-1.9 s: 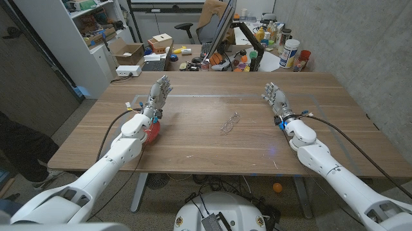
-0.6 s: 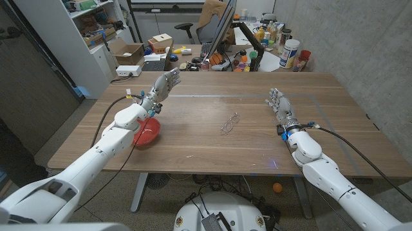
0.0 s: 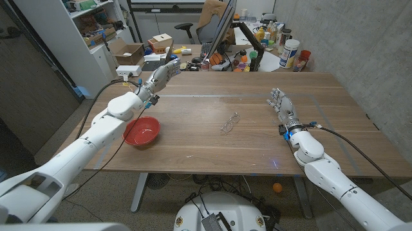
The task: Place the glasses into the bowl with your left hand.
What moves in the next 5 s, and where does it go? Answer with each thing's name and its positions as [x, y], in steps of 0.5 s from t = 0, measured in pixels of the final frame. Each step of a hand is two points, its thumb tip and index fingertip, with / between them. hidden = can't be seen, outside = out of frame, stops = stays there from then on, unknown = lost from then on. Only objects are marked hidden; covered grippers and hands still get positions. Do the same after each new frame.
left robot hand: [172, 66]/[178, 59] [176, 60]/[182, 53] [185, 50]/[193, 42] [196, 52]/[203, 43] [205, 55]/[210, 46] [212, 55]/[216, 44] [224, 55]/[229, 40] [231, 60]/[236, 41] [237, 66]/[241, 44] [241, 72]/[244, 49] [245, 77]/[248, 53]

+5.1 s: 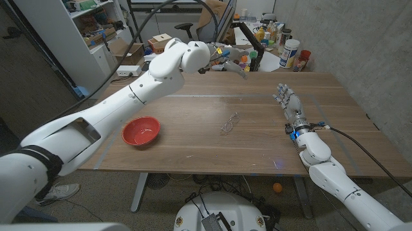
left robot hand: [246, 78]/[248, 54] [247, 87]/[249, 64] [245, 92]/[248, 71] [244, 97]/[246, 78] [242, 103]/[245, 84] [240, 108]/[244, 89] [238, 115]/[242, 97] [235, 119]/[239, 101] [234, 122]/[238, 105] [232, 124]/[238, 110] [231, 125]/[238, 115]

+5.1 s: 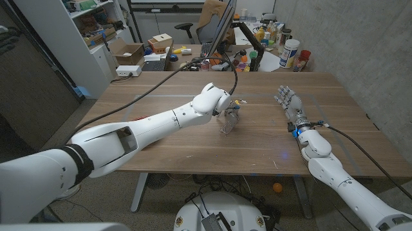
clear-framed glasses: [229, 123] [225, 122] [226, 118] [226, 114] [226, 109] [224, 107] [221, 105] [217, 105] [213, 104] [207, 105] [197, 105]
left robot hand: [230, 125]/[238, 116] [229, 124]/[237, 116] [230, 120]/[237, 114] [230, 115]/[238, 109] [231, 111]/[239, 104] [230, 109]/[239, 101] [227, 108]/[237, 100] [223, 107]/[234, 99] [219, 107]/[230, 99] [213, 107]/[221, 101] [204, 107]/[212, 102]
right robot hand: [275, 97]/[281, 87] [276, 97]/[282, 87] [276, 96]/[282, 86] [275, 96]/[281, 86] [274, 95]/[280, 85] [273, 95]/[279, 84] [272, 95]/[278, 84] [271, 95]/[277, 85] [270, 96]/[275, 85] [268, 96]/[273, 85] [265, 96]/[270, 85]

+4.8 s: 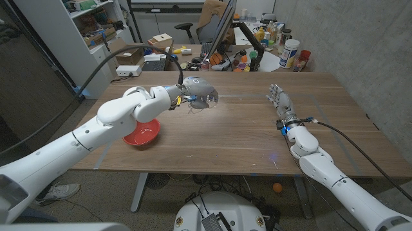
clear-framed glasses: [202, 105] [191, 107] [181, 108] [171, 109] [161, 111] [150, 112] [138, 111] [136, 112] [136, 114] [136, 116] [136, 119]
left robot hand: [208, 107]/[216, 101] [199, 108]/[207, 103] [189, 109]/[196, 103] [179, 109]/[186, 104] [170, 110]/[177, 104] [160, 110]/[166, 104] [148, 110]/[154, 104] [145, 112]/[151, 106] [144, 114]/[150, 109] [143, 117]/[149, 112] [142, 120]/[149, 116]
right robot hand: [267, 96]/[272, 85] [263, 95]/[268, 84] [260, 94]/[265, 83] [258, 92]/[262, 81] [256, 91]/[260, 80] [255, 90]/[260, 79] [254, 90]/[258, 79] [255, 90]/[259, 79] [256, 91]/[260, 80] stops

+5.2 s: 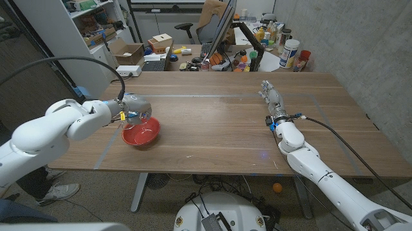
clear-framed glasses: [136, 121] [136, 124] [137, 127] [137, 128] stops
left robot hand: [141, 122]/[149, 117] [140, 126]/[148, 121] [139, 129]/[147, 124] [138, 130]/[146, 125] [139, 130]/[146, 125] [140, 131]/[146, 125] [142, 129]/[146, 122] [146, 128]/[147, 118] [151, 125]/[148, 113] [154, 119]/[147, 107] [157, 112]/[146, 101]

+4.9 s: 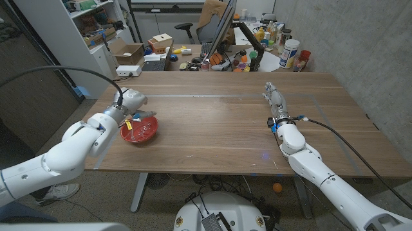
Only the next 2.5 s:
left robot hand: [156, 114]/[146, 103] [158, 105]/[144, 95] [159, 94]/[142, 86] [158, 83]/[142, 76] [158, 77]/[144, 69] [160, 73]/[147, 65]

